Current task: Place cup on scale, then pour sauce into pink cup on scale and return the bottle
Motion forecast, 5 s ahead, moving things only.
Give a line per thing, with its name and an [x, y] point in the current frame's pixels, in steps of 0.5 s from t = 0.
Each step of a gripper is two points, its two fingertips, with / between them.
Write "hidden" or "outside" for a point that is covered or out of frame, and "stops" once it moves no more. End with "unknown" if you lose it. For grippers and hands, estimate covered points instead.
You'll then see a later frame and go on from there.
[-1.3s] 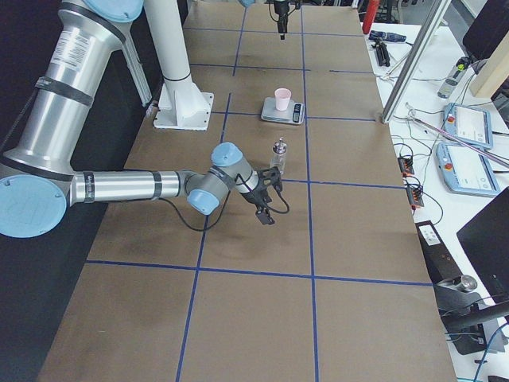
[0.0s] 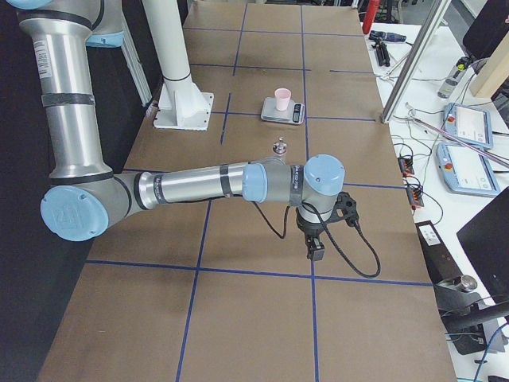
robot's right gripper: [302, 228]/[311, 256] [295, 230]/[302, 258] [285, 229]/[292, 256] [282, 229]/[290, 255] [283, 230]/[291, 256] [282, 234]/[289, 260] [281, 233]/[288, 260] [280, 234]/[287, 260] [278, 235]/[285, 262] [273, 240]/[279, 267] [269, 244]/[274, 271]

